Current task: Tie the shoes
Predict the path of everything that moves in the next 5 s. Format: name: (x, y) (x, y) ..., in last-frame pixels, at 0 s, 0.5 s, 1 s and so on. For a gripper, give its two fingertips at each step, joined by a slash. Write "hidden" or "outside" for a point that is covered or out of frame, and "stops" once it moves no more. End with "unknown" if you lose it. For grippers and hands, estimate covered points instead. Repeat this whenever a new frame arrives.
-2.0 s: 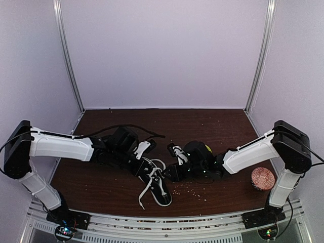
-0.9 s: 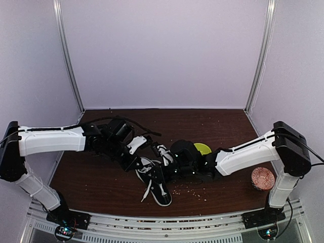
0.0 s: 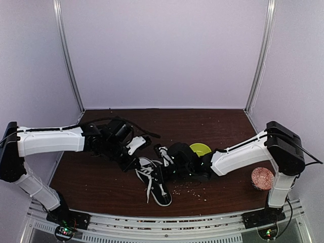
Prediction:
robot's left gripper: (139, 166)/(139, 167) (135, 166)/(144, 170) (146, 171)/(152, 170) (145, 176)/(152, 175) (148, 178)/(155, 176) (150, 178)/(154, 176) (150, 176)/(150, 176) (139, 176)/(139, 176) (119, 174)/(119, 174) (124, 177)/(124, 177) (140, 170)/(140, 170)
robot's right gripper: (152, 174)/(152, 174) (157, 176)/(157, 176) (157, 176)/(157, 176) (157, 176)/(157, 176) (157, 175)/(157, 175) (156, 178)/(156, 178) (156, 178)/(156, 178) (155, 179)/(155, 179) (155, 179)/(155, 179) (157, 171)/(165, 167) (165, 164)/(173, 162)

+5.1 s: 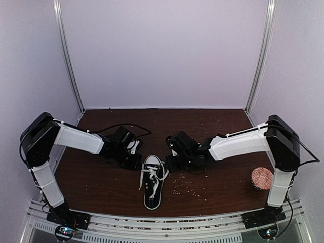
robot's left gripper: (142, 168)/(142, 168) (139, 166)/(139, 166) (133, 161)/(133, 161) (122, 166)/(123, 166) (126, 163)/(126, 163) (141, 148)/(141, 148) (143, 148)/(143, 148) (146, 147)/(146, 147) (148, 154)/(154, 157) (152, 181)/(156, 184) (154, 183)/(155, 183)
robot's right gripper: (166, 165)/(174, 163) (167, 168)/(172, 166) (173, 165)/(173, 165) (200, 165)/(200, 165) (185, 165)/(185, 165) (133, 201)/(145, 185) (149, 159)/(160, 153) (143, 155)/(150, 151) (153, 155)/(153, 155) (161, 153)/(161, 153) (161, 152)/(161, 152)

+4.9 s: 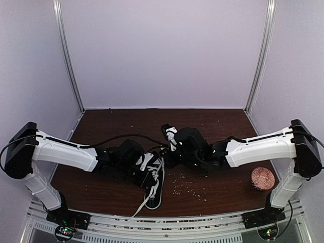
robot's left gripper: (154, 183)/(155, 183) (150, 179)/(150, 179) (146, 184)/(146, 184) (146, 184)/(146, 184) (145, 186)/(148, 187) (149, 179)/(149, 179) (153, 174)/(153, 174) (155, 172)/(155, 172) (156, 171)/(156, 171) (156, 171)/(156, 172) (148, 170)/(156, 171)
robot's right gripper: (161, 153)/(161, 153) (169, 153)/(169, 153) (181, 165)/(181, 165) (185, 168)/(185, 168) (183, 168)/(183, 168) (167, 153)/(167, 153) (158, 162)/(169, 161) (157, 177)/(167, 172) (149, 177)/(156, 173) (153, 176)/(155, 175) (154, 175)/(154, 175)

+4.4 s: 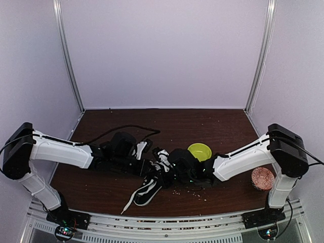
robot's left gripper: (156, 171)/(156, 171) (150, 170)/(156, 171) (137, 184)/(150, 186) (148, 192)/(159, 193) (132, 159)/(143, 164) (140, 163)/(146, 169) (144, 168)/(145, 169) (140, 164)/(140, 164) (158, 182)/(160, 181) (146, 184)/(154, 186) (143, 210)/(152, 215)
robot's right gripper: (152, 176)/(155, 175) (154, 175)/(154, 175) (154, 174)/(154, 174) (157, 173)/(157, 173) (158, 173)/(158, 173) (160, 173)/(160, 173) (160, 173)/(160, 173) (160, 173)/(160, 173) (157, 171)/(157, 171) stops

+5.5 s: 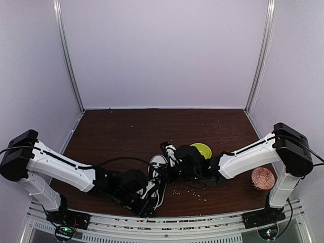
robot's left gripper: (151, 213)/(154, 215) (160, 210)/(160, 210) (163, 192)/(173, 199) (139, 155)/(150, 157) (153, 161)/(161, 162) (158, 163)/(161, 163) (157, 165)/(159, 165) (155, 165)/(155, 165) stops
robot's right gripper: (158, 170)/(158, 170) (158, 170)/(158, 170) (158, 169)/(158, 169) (157, 171)/(157, 171) (155, 172)/(155, 172) (155, 172)/(155, 172) (155, 172)/(155, 172) (163, 171)/(173, 164) (169, 188)/(176, 183) (158, 191)/(163, 187) (159, 191)/(160, 191)

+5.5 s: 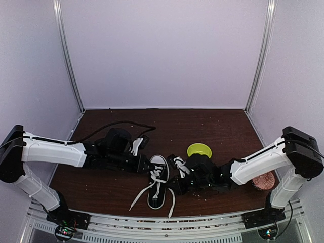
robot's left gripper: (154, 168)/(154, 168) (158, 173)/(158, 173) (159, 187)/(159, 187) (148, 174)/(156, 177) (148, 177)/(155, 178) (154, 178)/(157, 179) (156, 178)/(156, 178) (154, 176)/(154, 176) stops
robot's right gripper: (166, 185)/(166, 185) (164, 173)/(164, 173) (161, 173)/(161, 173) (163, 177)/(163, 177) (163, 178)/(163, 178) (163, 178)/(163, 178) (161, 174)/(161, 174) (159, 175)/(159, 175) (159, 177)/(159, 177) (160, 180)/(160, 180) (160, 180)/(160, 180)

